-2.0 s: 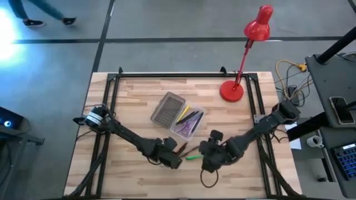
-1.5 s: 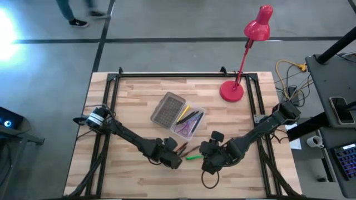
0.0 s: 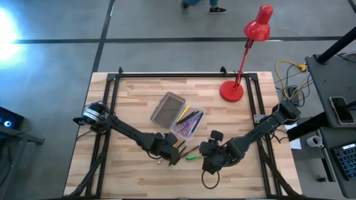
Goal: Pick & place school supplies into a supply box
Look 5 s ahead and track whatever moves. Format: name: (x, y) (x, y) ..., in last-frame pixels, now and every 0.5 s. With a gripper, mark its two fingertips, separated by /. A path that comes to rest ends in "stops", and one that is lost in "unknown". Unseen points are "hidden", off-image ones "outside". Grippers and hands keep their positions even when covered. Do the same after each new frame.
orange pencil: (171, 152) (171, 152) (171, 152) (170, 152) (169, 150) (174, 138) (182, 119) (190, 118) (194, 123) stops
robot's left gripper: (174, 150)/(174, 150) (169, 145)/(172, 148) (169, 147)/(171, 149) (166, 148)/(166, 149) (166, 147)/(166, 148) (178, 140)/(178, 140) (184, 115)/(184, 115) (190, 116)/(190, 116) (189, 119)/(189, 119) (184, 134)/(184, 134) (173, 142)/(176, 146)
robot's right gripper: (203, 152)/(204, 147) (203, 152)/(204, 147) (202, 151)/(204, 145) (202, 151)/(204, 145) (201, 148)/(203, 142) (207, 131)/(211, 127) (210, 128)/(214, 125) (210, 129)/(214, 126) (210, 130)/(214, 127) (212, 134)/(215, 129) (213, 133)/(216, 129)

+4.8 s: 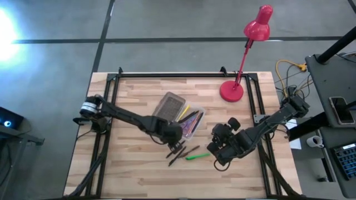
thin black pen: (176, 149) (176, 149) (176, 149) (177, 149) (182, 146) (185, 131) (187, 122) stops
robot's left gripper: (174, 141)/(176, 143) (175, 145)/(178, 149) (173, 145)/(176, 149) (171, 144)/(171, 145) (176, 147)/(176, 147) (187, 121)/(187, 122) (185, 117)/(187, 119) (179, 137)/(181, 140) (171, 145)/(173, 148) (162, 144)/(165, 146) (161, 143)/(164, 145)
robot's right gripper: (212, 133)/(216, 129) (213, 133)/(217, 129) (212, 133)/(216, 129) (212, 133)/(216, 129) (212, 133)/(216, 129) (212, 133)/(216, 129) (212, 132)/(216, 129) (208, 144)/(210, 139) (204, 162)/(204, 156) (198, 161)/(197, 156) (197, 159)/(197, 155)

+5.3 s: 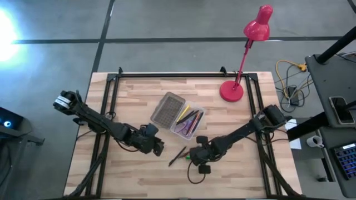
green pen: (197, 156) (198, 151) (192, 122) (190, 123) stops
robot's left gripper: (162, 141)/(164, 143) (162, 141)/(165, 144) (163, 141)/(165, 143) (164, 140)/(166, 142) (164, 141)/(166, 144) (167, 150)/(169, 152) (173, 156)/(176, 159) (173, 159)/(176, 162) (175, 154)/(177, 156) (173, 152)/(175, 154) (176, 155)/(178, 157)
robot's right gripper: (199, 159)/(198, 158) (199, 156)/(199, 156) (192, 125)/(193, 125) (189, 120)/(190, 121) (188, 118)/(192, 119) (194, 133)/(198, 128) (204, 137)/(208, 131) (205, 136)/(209, 131) (207, 137)/(210, 131) (206, 137)/(211, 132) (207, 139)/(211, 134)

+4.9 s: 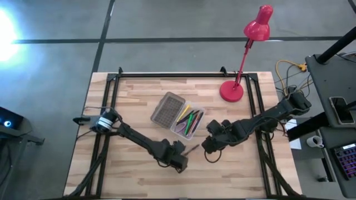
black pen: (178, 156) hidden (179, 156) (187, 136) (191, 123) (191, 124) (191, 124) (191, 124) (191, 124) (191, 124) hidden
robot's left gripper: (177, 155)/(179, 157) (176, 154)/(178, 157) (174, 154)/(175, 154) (187, 133)/(187, 133) (188, 117)/(190, 118) (185, 123)/(188, 125) (167, 135)/(169, 137) (165, 141)/(167, 143) (165, 144)/(166, 147) (164, 146)/(165, 148) (161, 147)/(162, 149)
robot's right gripper: (207, 139)/(211, 134) (206, 139)/(211, 134) (206, 138)/(211, 134) (213, 137)/(218, 134) (215, 137)/(220, 133) (209, 153)/(208, 145) (200, 160)/(196, 155) (193, 158)/(189, 153) (194, 154)/(194, 154) (193, 140)/(193, 139) (189, 115)/(187, 113)

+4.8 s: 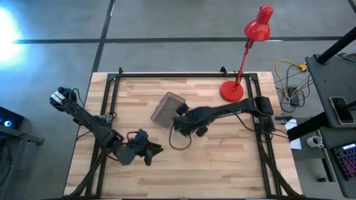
plastic supply box with gray lid: (178, 116) (178, 116) (178, 116) (178, 116) (179, 116) (184, 116) (188, 117) stops
robot's left gripper: (162, 147)/(163, 149) (159, 136)/(161, 137) (151, 108)/(152, 108) (150, 99)/(150, 99) (157, 105)/(157, 105) (170, 99)/(170, 99) (183, 107)/(183, 107) (186, 116)/(186, 116) (188, 121)/(188, 121) (187, 118)/(187, 118) (178, 95)/(178, 95)
robot's right gripper: (189, 120)/(189, 120) (193, 119)/(190, 114) (198, 126)/(199, 120) (207, 125)/(207, 125) (204, 125)/(204, 125) (204, 124)/(204, 124) (201, 121)/(201, 121) (212, 128)/(212, 128) (204, 123)/(204, 123) (208, 126)/(208, 125) (217, 117)/(218, 117)

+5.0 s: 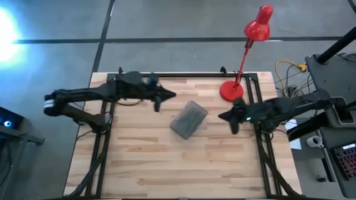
robot's left gripper: (178, 95)/(178, 95) (160, 118)/(160, 118) (149, 114)/(149, 114) (144, 120)/(144, 120) (142, 119)/(142, 119) (132, 101)/(132, 101) (140, 105)/(140, 105) (147, 109)/(147, 109) (149, 113)/(150, 113) (150, 116)/(150, 116) (150, 118)/(150, 118)
robot's right gripper: (217, 117)/(218, 117) (224, 125)/(224, 124) (220, 114)/(220, 114) (223, 115)/(223, 115) (226, 120)/(225, 119) (229, 127)/(229, 127) stops

